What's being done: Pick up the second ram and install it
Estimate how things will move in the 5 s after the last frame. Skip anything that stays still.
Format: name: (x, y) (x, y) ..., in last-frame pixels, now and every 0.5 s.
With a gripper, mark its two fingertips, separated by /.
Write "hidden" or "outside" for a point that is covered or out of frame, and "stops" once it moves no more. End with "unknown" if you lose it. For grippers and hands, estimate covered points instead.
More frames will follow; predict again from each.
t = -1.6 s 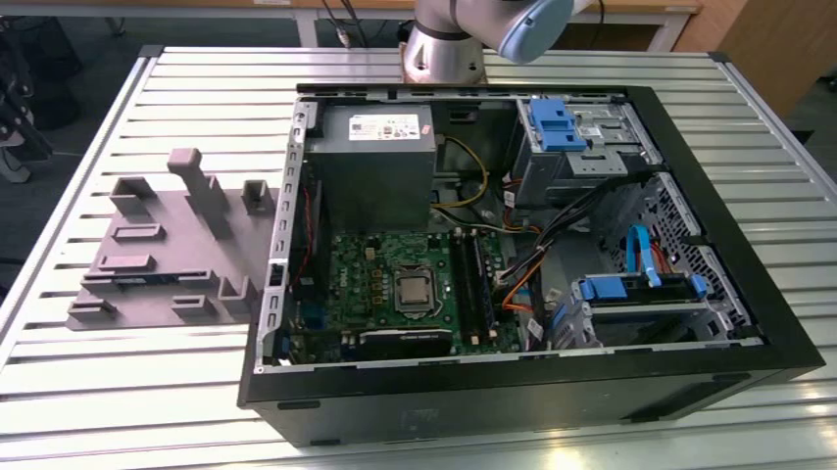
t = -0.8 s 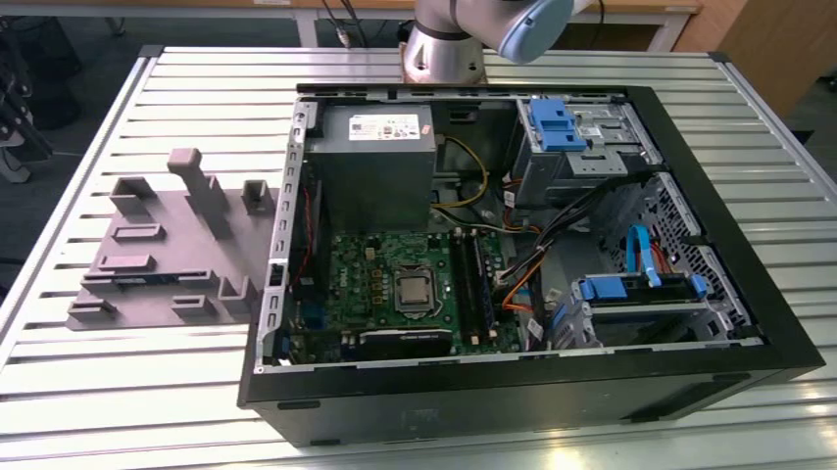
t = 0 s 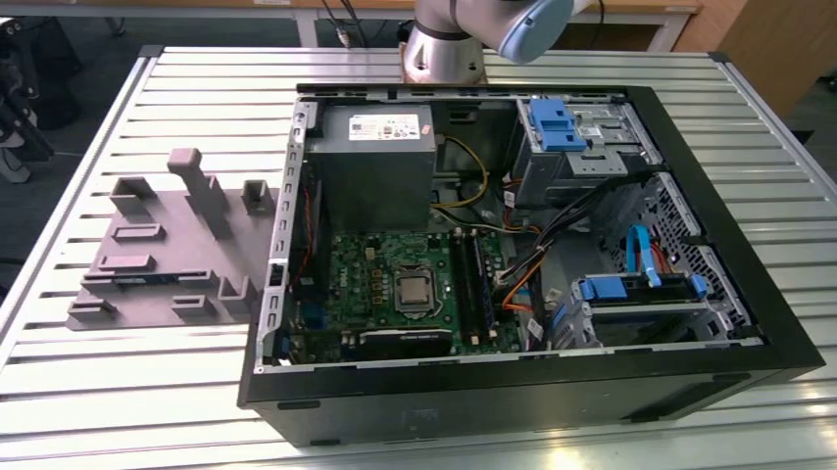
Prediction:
gripper: (38, 160)/(38, 160) (38, 160)/(38, 160) (38, 159)/(38, 161) (43, 152)/(33, 168) (46, 150)/(32, 172) (48, 152)/(35, 174) (55, 157)/(42, 179) (63, 163)/(50, 185) (69, 170)/(57, 191) (75, 176)/(63, 198) (81, 183)/(69, 204)

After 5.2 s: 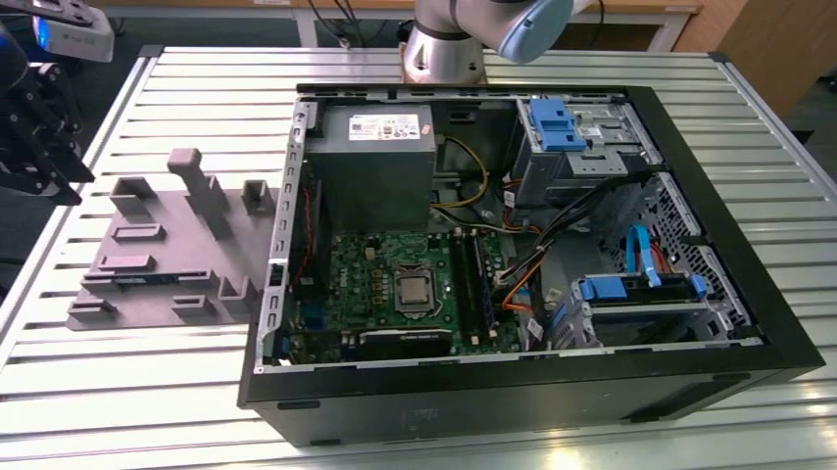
gripper: (81, 184)/(69, 205) (81, 184)/(70, 205) (83, 185)/(71, 206) (86, 189)/(74, 210) (89, 193)/(78, 214) (93, 199)/(83, 219) (97, 205)/(87, 226) (100, 211)/(90, 232) (104, 215)/(94, 236) (106, 220)/(96, 241) (108, 225)/(99, 245)

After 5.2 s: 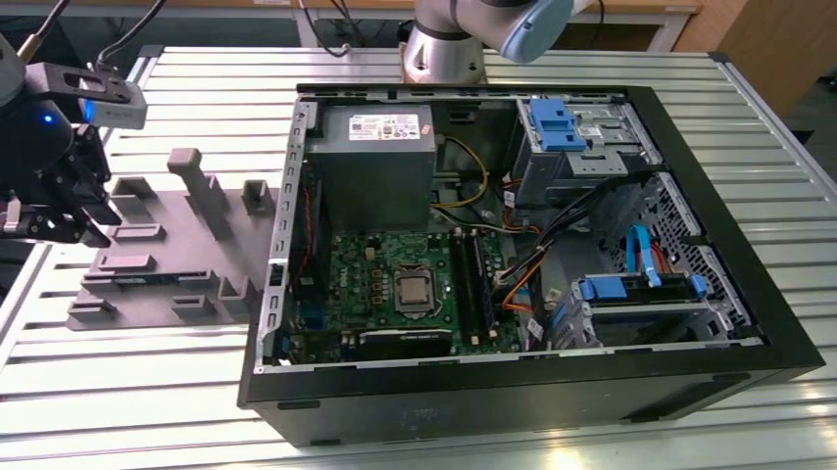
gripper: (109, 227)/(100, 247) (112, 231)/(103, 252) (113, 232)/(103, 253) (113, 232)/(103, 253) (113, 233)/(104, 253) (116, 237)/(107, 257) (119, 244)/(110, 265) (123, 249)/(114, 269) (127, 254)/(118, 274) (129, 257)/(121, 277) (131, 260)/(123, 280)

